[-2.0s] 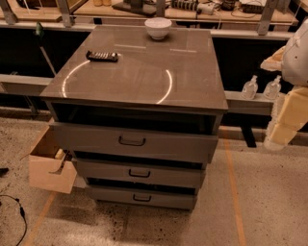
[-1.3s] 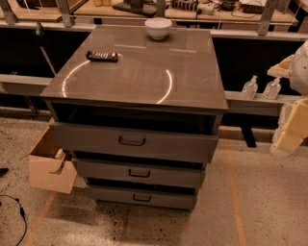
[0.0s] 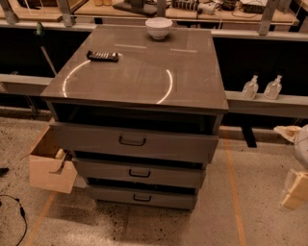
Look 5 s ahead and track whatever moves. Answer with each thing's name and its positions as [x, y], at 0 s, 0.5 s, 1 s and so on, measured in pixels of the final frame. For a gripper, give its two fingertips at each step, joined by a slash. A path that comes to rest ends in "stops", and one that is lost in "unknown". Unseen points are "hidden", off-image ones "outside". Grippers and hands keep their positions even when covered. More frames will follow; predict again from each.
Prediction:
robot gripper with tan fingers: [274, 129]/[282, 208] [266, 149]/[273, 224] [263, 153]/[271, 226] [256, 162]/[266, 232] [250, 171]/[262, 239] [241, 188]/[253, 244] [228, 204]/[241, 244] [225, 207]/[237, 244] [218, 217]/[228, 244] [204, 218]/[213, 244] [189, 216]/[197, 244]

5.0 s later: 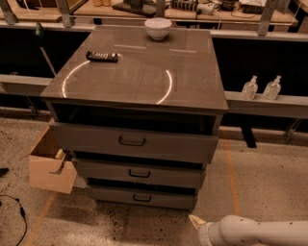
robot gripper with tan fingers: [189, 216]/[197, 244] [183, 212]/[189, 244] [180, 209]/[184, 244] [178, 206]/[181, 244] [176, 202]/[179, 243] [174, 196]/[177, 239] [173, 191]/[176, 233] [171, 188]/[175, 228] [169, 188]/[173, 223] [167, 191]/[171, 221] [167, 191]/[171, 221]

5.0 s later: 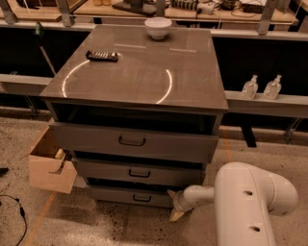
gray drawer with black handle: [141, 190] [141, 193] [141, 195] [140, 198] [140, 201] [139, 202] [139, 203] [139, 204] stops
dark blue chip bag: hidden [145, 181] [144, 184] [144, 187] [143, 191] [143, 192] [143, 194] [143, 196] stops
robot gripper with tan fingers: [167, 191]/[171, 221] [169, 194]/[173, 223] [170, 197]/[174, 226] [171, 202]/[175, 230] [172, 208]/[176, 234] [172, 209]/[177, 237] [172, 211]/[177, 240] [171, 210]/[177, 243] [171, 202]/[178, 241] [170, 198]/[178, 240] [169, 204]/[176, 239]

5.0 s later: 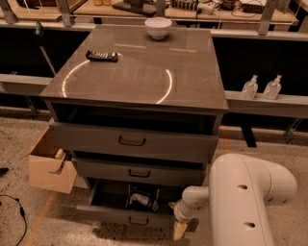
gray drawer with black handle: [139, 205] [139, 206] [138, 209] [137, 214] stops
dark blue chip bag: [142, 197] [142, 197] [142, 202] [141, 208] stops
robot gripper with tan fingers: [169, 204]/[176, 239] [169, 211]/[173, 233] [170, 219]/[173, 235] [171, 221]/[176, 244] [171, 207]/[179, 244] [173, 199]/[177, 242] [175, 192]/[173, 234] [175, 191]/[165, 230] [174, 193]/[160, 228] [169, 193]/[154, 226] [164, 192]/[149, 226]

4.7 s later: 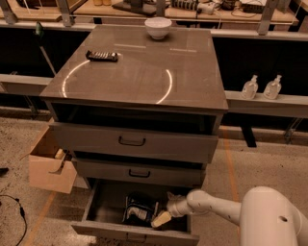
robot gripper with tan fingers: [168, 193]/[153, 226] [163, 192]/[148, 226] [157, 192]/[142, 225] [155, 192]/[139, 226] [153, 192]/[138, 226] stops

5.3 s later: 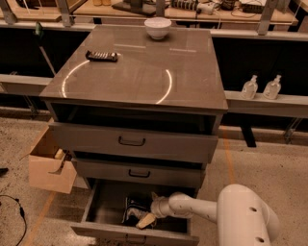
robot gripper with tan fingers: [153, 192]/[137, 227] [153, 192]/[137, 227] [153, 192]/[137, 227] [153, 192]/[137, 227] [153, 192]/[137, 227] [153, 192]/[137, 227] [153, 192]/[137, 227] [153, 192]/[137, 227] [153, 192]/[137, 227] [147, 199]/[137, 227] [145, 201]/[138, 218]

